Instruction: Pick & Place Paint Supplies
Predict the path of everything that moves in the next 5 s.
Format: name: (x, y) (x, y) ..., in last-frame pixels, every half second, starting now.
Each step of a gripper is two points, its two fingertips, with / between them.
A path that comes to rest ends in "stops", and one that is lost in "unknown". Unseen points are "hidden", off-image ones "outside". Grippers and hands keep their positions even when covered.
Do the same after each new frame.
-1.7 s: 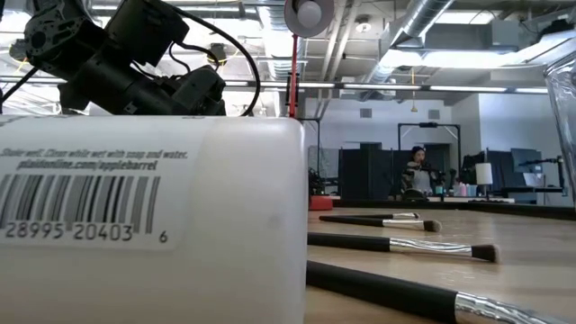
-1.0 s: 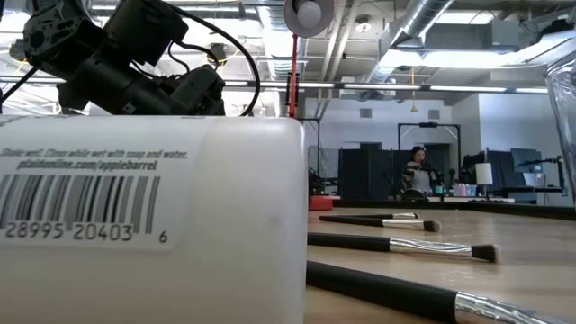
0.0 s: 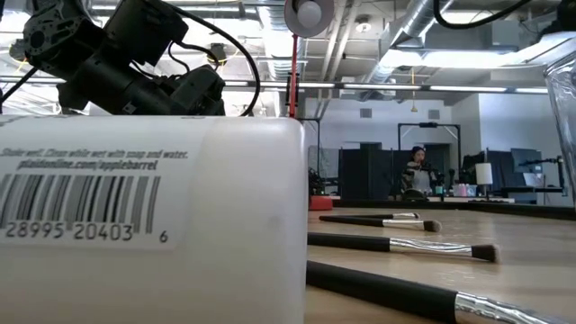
robot's right gripper: outside outside outside (445, 22)/(443, 30) (379, 84)/(378, 90) (403, 149)/(402, 153) (398, 174)/(396, 176) (425, 189)/(419, 194) (400, 188)/(395, 194) (401, 189)/(396, 194) (404, 194)/(398, 198)

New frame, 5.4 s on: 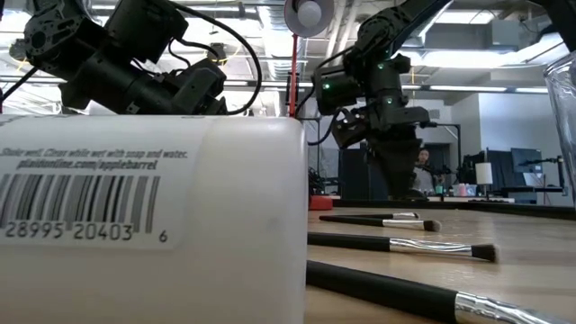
thin black-handled brush: (373, 216) (373, 216) (373, 216) (373, 216) (370, 215) (394, 198) (401, 147) hidden hidden hidden hidden
robot's right gripper: (401, 195)/(396, 198) (405, 202)/(400, 205) (413, 219)/(408, 220) (423, 222)/(417, 222) (426, 225)/(423, 224) (454, 211)/(454, 211) (458, 132)/(458, 132) (459, 79)/(459, 79) outside outside outside

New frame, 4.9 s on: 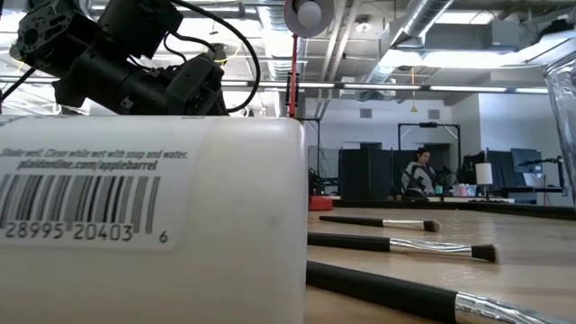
robot's left gripper: (250, 167)/(258, 156) (250, 167)/(256, 155) (249, 166)/(256, 155) (249, 166)/(256, 155) (249, 166)/(256, 155) (249, 166)/(256, 155) (249, 166)/(256, 155) (250, 166)/(257, 154) (255, 157)/(263, 142) (285, 118)/(294, 99) (333, 30)/(342, 1)
robot's right gripper: outside outside outside outside outside outside outside (415, 13)/(414, 28) outside outside outside

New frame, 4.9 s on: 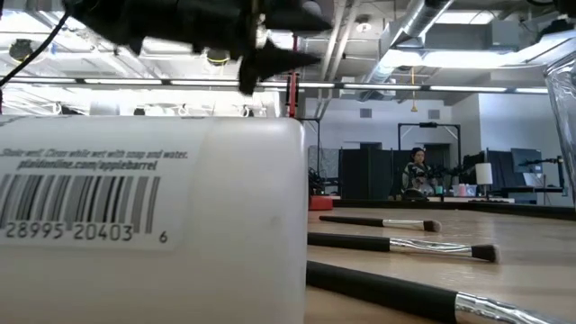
robot's left gripper: (321, 61)/(330, 33) outside (355, 27)/(364, 10) (336, 19)/(338, 3) (328, 70)/(329, 60) (339, 140)/(338, 137) (366, 166)/(367, 167) (369, 184)/(369, 186) (383, 182)/(381, 184) (384, 218)/(383, 225) (365, 225)/(364, 226)
robot's right gripper: outside outside outside outside outside (347, 4)/(347, 10) outside outside outside/(388, 5) (388, 7)/(387, 14) (389, 14)/(388, 21)

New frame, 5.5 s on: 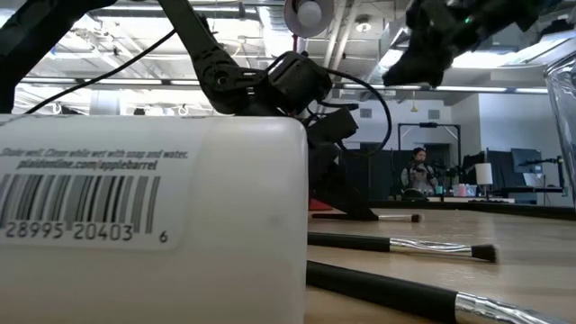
black-handled brush with rounded bristles: (368, 217) (362, 216) (361, 216) (362, 215) (364, 213) (367, 210) (367, 209) (368, 208) (370, 204) (373, 200) (374, 197)
robot's left gripper: (360, 222)/(360, 222) (355, 221)/(355, 221) (356, 220)/(356, 220) (360, 217)/(360, 217) (363, 213)/(363, 213) (365, 210)/(365, 210) (366, 209)/(366, 209) (366, 207)/(366, 207) (372, 201)/(372, 201) (373, 199)/(373, 199) (375, 196)/(375, 196)
robot's right gripper: (382, 79)/(383, 84) (389, 145)/(389, 148) (405, 177)/(403, 179) (407, 192)/(404, 193) (404, 192)/(402, 193) (401, 191)/(398, 192) (399, 191)/(393, 190) (405, 196)/(394, 194) (406, 199)/(396, 197) stops

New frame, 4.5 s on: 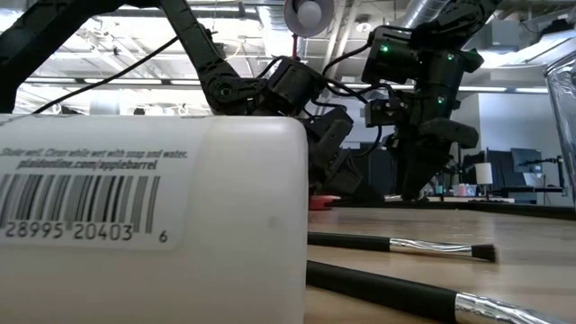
black-handled brush with rounded bristles: (373, 200) (374, 197) (375, 195) (378, 193) (376, 189) (374, 187) (381, 190) (379, 189) (378, 188) stops
robot's left gripper: (373, 199)/(373, 199) (375, 196)/(375, 196) (376, 194)/(376, 194) (376, 180)/(376, 179) (367, 189)/(370, 188) (356, 202)/(360, 201) (352, 207)/(355, 206) (358, 204)/(360, 204) stops
robot's right gripper: (404, 199)/(398, 197) (405, 199)/(398, 197) (407, 200)/(407, 200) (411, 200)/(410, 200) (407, 195)/(407, 195) (405, 195)/(405, 195) (415, 196)/(415, 196) (417, 195)/(417, 195) (413, 194)/(413, 194) (412, 194)/(411, 194) (409, 193)/(407, 194)

